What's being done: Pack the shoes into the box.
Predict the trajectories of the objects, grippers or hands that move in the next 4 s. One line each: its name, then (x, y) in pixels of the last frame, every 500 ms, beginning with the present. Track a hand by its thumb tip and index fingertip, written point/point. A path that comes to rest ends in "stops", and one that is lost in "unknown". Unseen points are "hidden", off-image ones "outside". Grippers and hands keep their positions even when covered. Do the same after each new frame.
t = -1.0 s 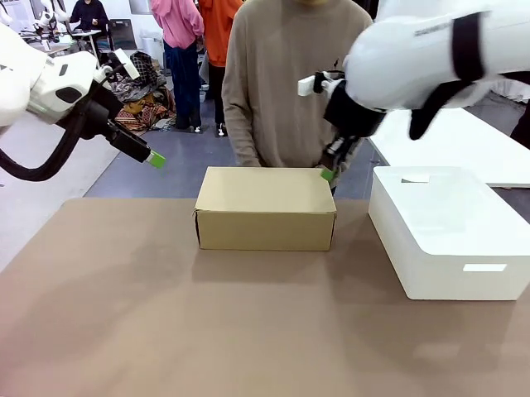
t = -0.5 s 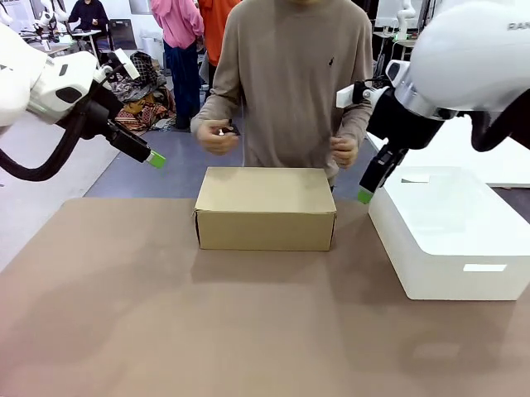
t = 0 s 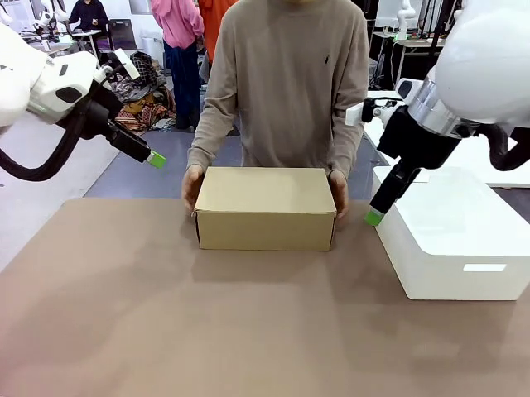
brown cardboard shoe box: (266, 208) (280, 183) (295, 158) (370, 135) (421, 136) (432, 143) stops
hand on the left: (200, 177)/(190, 212) (218, 156)/(212, 188) (237, 136)/(234, 164) (339, 139)/(347, 159) (409, 144)/(420, 159) (375, 164)/(380, 180) (293, 201)/(288, 215) (263, 213)/(255, 227) (269, 216)/(261, 230)
hand on the right: (333, 179)/(340, 215) (336, 153)/(346, 181) (339, 126)/(352, 147) (360, 106)/(381, 110) outside outside (342, 171)/(349, 175) (344, 177)/(349, 181) outside

